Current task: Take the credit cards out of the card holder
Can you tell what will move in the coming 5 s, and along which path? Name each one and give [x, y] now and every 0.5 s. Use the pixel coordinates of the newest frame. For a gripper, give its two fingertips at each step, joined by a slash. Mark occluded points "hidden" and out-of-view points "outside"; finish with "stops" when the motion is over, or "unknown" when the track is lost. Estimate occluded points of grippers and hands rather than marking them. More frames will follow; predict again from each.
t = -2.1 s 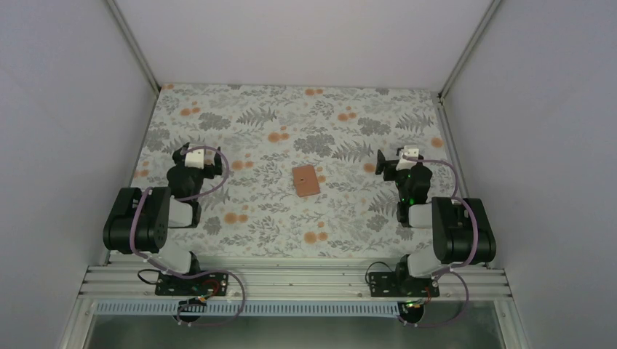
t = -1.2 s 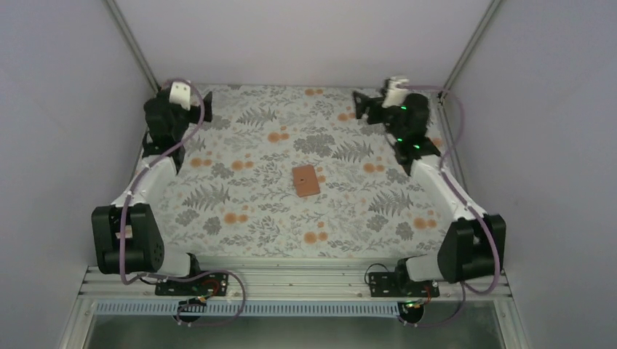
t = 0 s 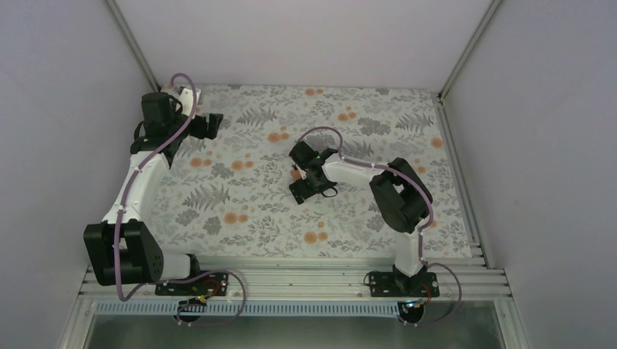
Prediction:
salmon leather card holder: [304, 180] [303, 179] [291, 170] [271, 155] [274, 144] [273, 136] [274, 141] [267, 161] [259, 182] [262, 160] [271, 137]
robot's left gripper: [192, 106]/[222, 116] [208, 113]/[234, 126] [258, 139]/[269, 158] [265, 152]/[267, 163] [263, 144]/[264, 147] [262, 134]/[262, 138] [262, 141]/[262, 146] [250, 133]/[256, 165] [253, 165]/[250, 194] [256, 174]/[256, 178] [268, 123]/[269, 127]
robot's right gripper: [298, 198]/[322, 186] [302, 194]/[317, 184] [284, 185]/[296, 169] [275, 178]/[286, 159] [285, 170]/[305, 141] [288, 167]/[291, 143] [287, 156]/[287, 155] [289, 160]/[290, 159] [277, 192]/[278, 191] [275, 190]/[278, 177] [291, 156]/[299, 131]

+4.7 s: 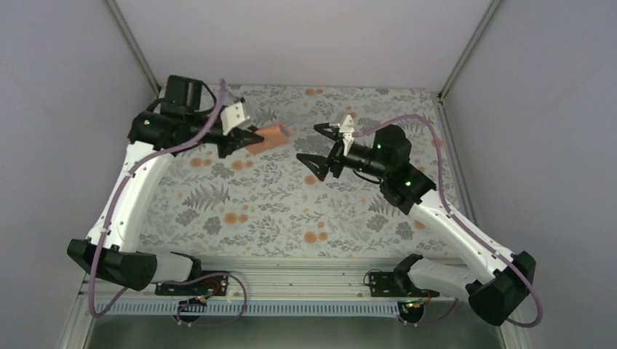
salmon leather card holder: [267, 139] [275, 136] [279, 145] [280, 156] [281, 146] [275, 126] [271, 121] [276, 125] [278, 137] [279, 149] [279, 160]
robot's left gripper: [262, 135]/[263, 139] [269, 127]/[270, 130] [271, 130]/[269, 153] [271, 147]/[271, 163] [275, 146]/[275, 149] [266, 123]/[268, 125] [264, 121]/[267, 123] [265, 122]/[268, 125] [268, 134]/[269, 137] [271, 155]/[271, 159] [271, 158]/[270, 162]
robot's right gripper: [296, 157]/[313, 128] [290, 142]/[292, 128] [284, 138]/[285, 134] [287, 161]/[288, 156] [288, 145]/[301, 126] [276, 128]/[290, 122] [273, 125]/[278, 123] [301, 117]/[303, 117] [305, 149]/[325, 127] [301, 161]/[307, 136] [289, 169]/[292, 146]

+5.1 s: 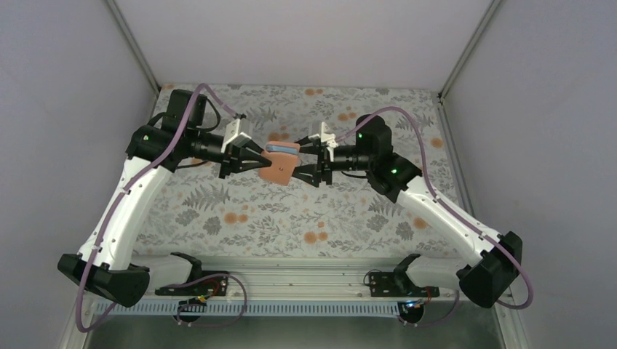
salmon leather card holder: [280, 162] [285, 139] [286, 124] [282, 124] [284, 126] [289, 126] [293, 127] [288, 132] [286, 136] [286, 138] [286, 141]
blue credit card: hidden hidden [289, 122] [285, 125] [290, 130] [299, 129] [303, 131] [294, 136] [291, 140] [290, 143] [288, 147]
robot's left gripper: [271, 158]/[270, 162] [270, 136]/[273, 161] [261, 114]/[280, 143] [254, 114]/[272, 138] [250, 116]/[260, 133] [246, 117]/[261, 142] [248, 110]/[261, 133] [278, 136]/[283, 149] [278, 138]/[282, 149] [280, 141]/[280, 142] [278, 144]/[278, 145]
robot's right gripper: [286, 172]/[288, 149] [283, 159]/[283, 155] [282, 136]/[285, 135] [283, 135]/[286, 134] [289, 143]/[291, 140] [295, 154]/[296, 151] [308, 140]/[311, 139] [296, 143]/[298, 142] [293, 153]/[294, 150] [291, 153]/[292, 151] [291, 160]/[292, 154]

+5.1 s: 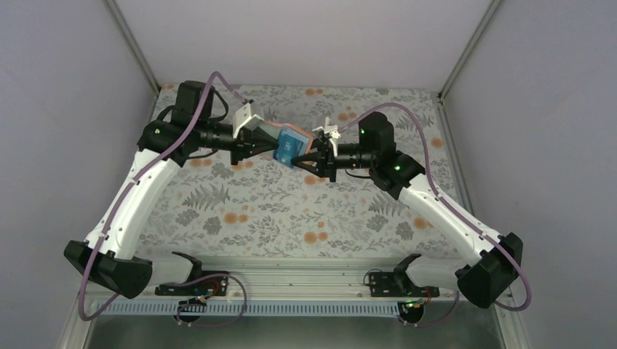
blue credit card: [288, 148] [286, 148] [287, 150] [289, 152] [290, 153] [290, 153] [290, 155] [290, 158] [288, 158] [280, 154] [275, 149]
robot's left gripper: [277, 144]/[277, 145] [274, 144]/[274, 145] [275, 147]/[275, 149] [280, 147]/[281, 156] [278, 152]/[277, 165] [282, 153]/[282, 156] [281, 153]/[281, 155] [280, 152]/[280, 157] [280, 152]/[280, 153] [271, 145]/[272, 146] [267, 141]/[267, 142]
robot's right gripper: [292, 161]/[293, 154] [296, 158]/[296, 155] [297, 160]/[298, 157] [299, 161]/[300, 157] [300, 162]/[301, 159] stops

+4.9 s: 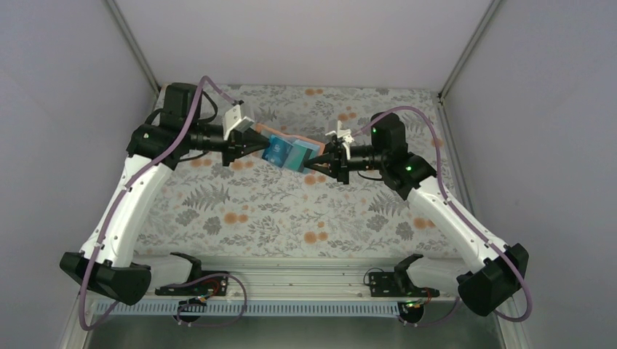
blue credit card: [277, 150] [259, 154] [242, 161] [234, 172] stops
teal credit card: [298, 157] [302, 152] [308, 146] [307, 149] [303, 152] [293, 157] [300, 154] [300, 154] [297, 155] [298, 149] [306, 148]
robot's left gripper: [268, 142]/[268, 143] [243, 120]/[243, 121] [232, 154]/[233, 155] [235, 168]/[236, 168] [233, 136]/[247, 147] [266, 138]/[272, 162] [281, 156]/[281, 157] [280, 155]/[280, 156] [283, 136]/[292, 166] [270, 123]/[289, 150] [215, 98]/[244, 116]
robot's right gripper: [305, 163]/[305, 160] [310, 155]/[311, 152] [315, 150]/[317, 148] [313, 156]/[314, 154] [310, 159]/[311, 157] [298, 165]/[299, 163] [290, 155]/[295, 148] [289, 150]/[291, 148] [285, 151]/[287, 149] [289, 144]/[291, 142] [300, 139]/[303, 138]

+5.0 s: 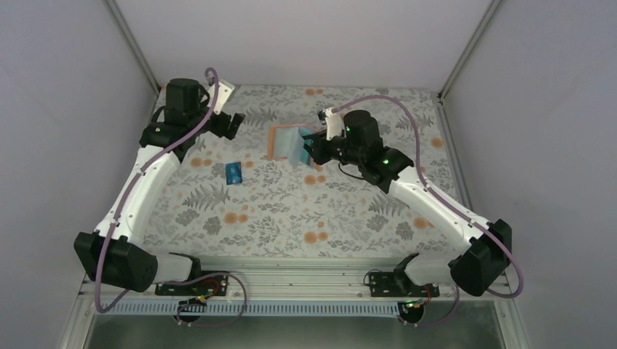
salmon leather card holder: [294, 145] [298, 136] [293, 132] [288, 133] [292, 127] [292, 125] [292, 126] [290, 131] [287, 135] stops
teal credit card: [307, 148] [309, 138] [301, 134] [296, 136] [304, 128] [304, 126] [299, 128] [298, 133] [297, 137] stops
robot's left gripper: [215, 98]/[244, 116] [274, 115]/[292, 144] [268, 119]/[291, 143] [257, 115]/[278, 138] [295, 146]/[300, 168] [305, 148]/[309, 163] [286, 131]/[294, 145] [270, 114]/[279, 126] [263, 113]/[278, 141] [275, 141]/[275, 142] [274, 142]/[274, 143]
robot's right gripper: [300, 139]/[302, 138] [303, 131]/[306, 131] [291, 128]/[293, 128] [289, 130]/[292, 129] [300, 123]/[303, 123] [293, 123]/[295, 123] [294, 120]/[297, 120] [290, 124]/[293, 124] [286, 133]/[288, 132] [287, 141]/[291, 134] [298, 155]/[304, 141]

